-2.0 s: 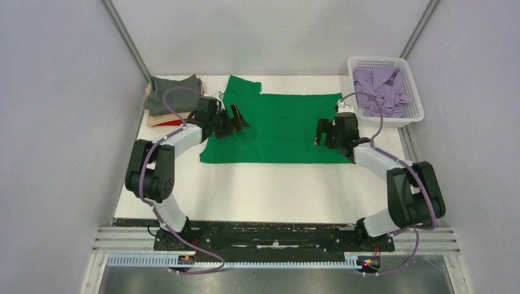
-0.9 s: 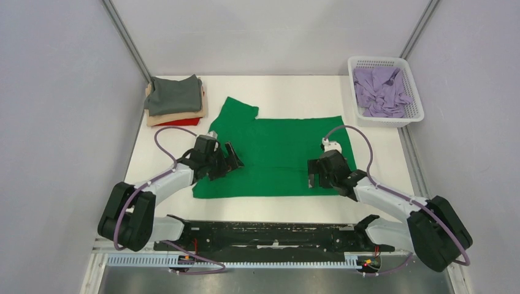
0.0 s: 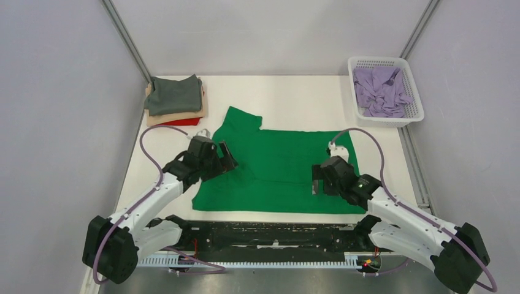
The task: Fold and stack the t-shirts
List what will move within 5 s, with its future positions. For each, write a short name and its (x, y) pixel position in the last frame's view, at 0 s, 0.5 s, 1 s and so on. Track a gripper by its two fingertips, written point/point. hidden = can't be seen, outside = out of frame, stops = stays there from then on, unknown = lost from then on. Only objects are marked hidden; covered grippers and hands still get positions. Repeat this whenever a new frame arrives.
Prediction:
green t-shirt: (276, 169) (276, 169) (276, 169) (276, 169) (276, 169) (276, 169) (276, 169) (277, 172) (278, 176) (278, 181) (278, 183)
robot's left gripper: (217, 172)/(237, 164) (223, 117)/(244, 111) (225, 104)/(241, 100) (228, 110)/(237, 107) (239, 112)/(239, 112) (244, 111)/(244, 111) (244, 119)/(244, 119) (242, 123)/(242, 123) (238, 134)/(238, 134) (224, 147)/(224, 147) (221, 169)/(221, 169)
robot's right gripper: (313, 185)/(337, 185) (320, 138)/(344, 143) (321, 138)/(344, 143) (323, 140)/(346, 145) (327, 120)/(348, 125) (331, 122)/(349, 125) (339, 131)/(351, 134) (344, 133)/(345, 133) (347, 141)/(348, 141) (351, 147)/(351, 147) (352, 156)/(353, 156)

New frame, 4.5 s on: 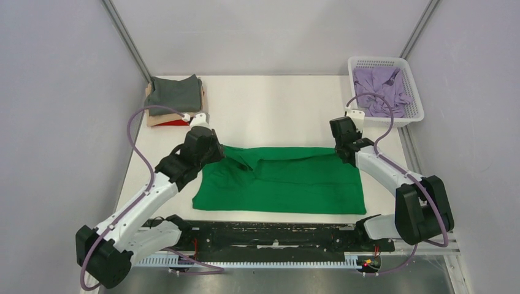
green t-shirt: (278, 181) (278, 183) (279, 180) (280, 178) (280, 169) (279, 156) (279, 147) stops
robot's left gripper: (223, 148)/(223, 148) (221, 173)/(222, 173) (217, 181)/(237, 173) (230, 174)/(249, 166) (247, 123)/(262, 112) (284, 95)/(294, 86) (285, 99)/(300, 92) (247, 131)/(265, 127) (233, 192)/(248, 190) (240, 199)/(246, 197) (246, 201)/(246, 201)
robot's right gripper: (351, 147)/(351, 147) (352, 158)/(354, 159) (340, 157)/(364, 161) (311, 161)/(332, 161) (299, 174)/(318, 169) (282, 202)/(295, 188) (280, 200)/(293, 184) (291, 200)/(308, 186) (303, 201)/(320, 195) (302, 204)/(311, 201) (298, 208)/(305, 206)

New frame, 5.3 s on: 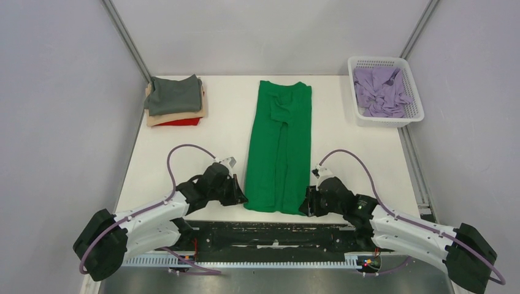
green t-shirt: (279, 149) (280, 149) (281, 139) (282, 129) (282, 125) stops
robot's left gripper: (247, 200)/(247, 200) (251, 203)/(251, 203) (268, 163)/(268, 163) (261, 127)/(261, 127) (262, 114)/(262, 114) (255, 118)/(267, 114) (244, 125)/(262, 120) (240, 154)/(258, 147) (241, 155)/(256, 150) (251, 153)/(253, 152) (252, 153)/(252, 153)
robot's right gripper: (299, 210)/(306, 209) (300, 212)/(301, 211) (298, 172)/(298, 171) (307, 140)/(307, 140) (308, 129)/(309, 129) (302, 126)/(316, 127) (298, 126)/(318, 127) (278, 124)/(296, 123) (288, 127)/(308, 125) (301, 156)/(320, 154) (300, 165)/(313, 162)

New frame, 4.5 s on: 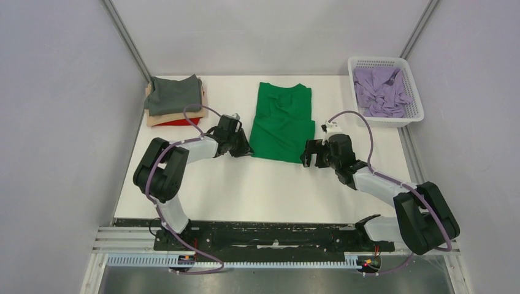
green t-shirt: (282, 124) (282, 124) (282, 125) (272, 135) (263, 144) (260, 145) (259, 144) (260, 141) (260, 138) stops
robot's left gripper: (251, 153)/(253, 152) (252, 153)/(252, 153) (251, 153)/(251, 153) (237, 157)/(237, 157) (224, 150)/(224, 150) (216, 144)/(216, 144) (221, 134)/(221, 134) (227, 118)/(227, 118) (232, 113)/(232, 113) (226, 116)/(243, 107) (234, 110)/(250, 100)
robot's right gripper: (301, 157)/(320, 155) (300, 164)/(313, 161) (304, 163)/(304, 163) (296, 173)/(296, 173) (291, 162)/(291, 162) (284, 152)/(284, 152) (291, 144)/(291, 144) (291, 132)/(291, 132) (291, 126)/(291, 126) (290, 121)/(296, 122) (281, 123)/(292, 121)

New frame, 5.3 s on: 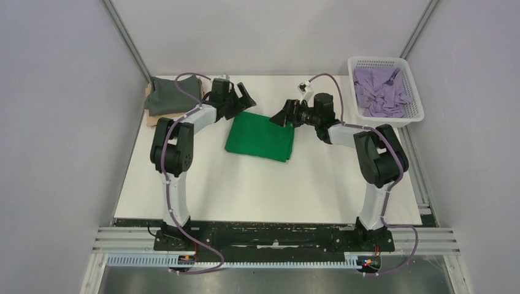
green t-shirt: (260, 136) (263, 139) (273, 150) (277, 155) (277, 155) (279, 154) (263, 136) (230, 110) (204, 93) (198, 85) (193, 78)
robot's left gripper: (239, 113)/(255, 104) (239, 119)/(254, 111) (238, 143)/(256, 136) (234, 149)/(253, 142) (244, 158)/(261, 153) (257, 153)/(261, 152) (242, 127)/(242, 127) (211, 98)/(211, 98) (191, 77)/(191, 77) (190, 69)/(190, 69) (183, 60)/(183, 60)
robot's right gripper: (271, 120)/(283, 118) (272, 123)/(285, 123) (281, 138)/(296, 136) (300, 127)/(319, 127) (327, 134)/(349, 140) (331, 138)/(354, 144) (333, 138)/(356, 144) (335, 140)/(358, 145) stops

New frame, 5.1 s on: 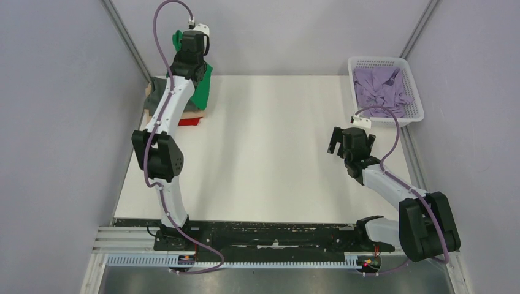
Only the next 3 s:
green t-shirt: (192, 77) (182, 85) (177, 92) (175, 95) stops
robot's left gripper: (183, 60)/(183, 60) (171, 66)/(171, 66) (160, 78)/(160, 78) (144, 84)/(165, 85) (167, 82)/(189, 78) (207, 126)/(229, 124) (209, 136)/(230, 133)

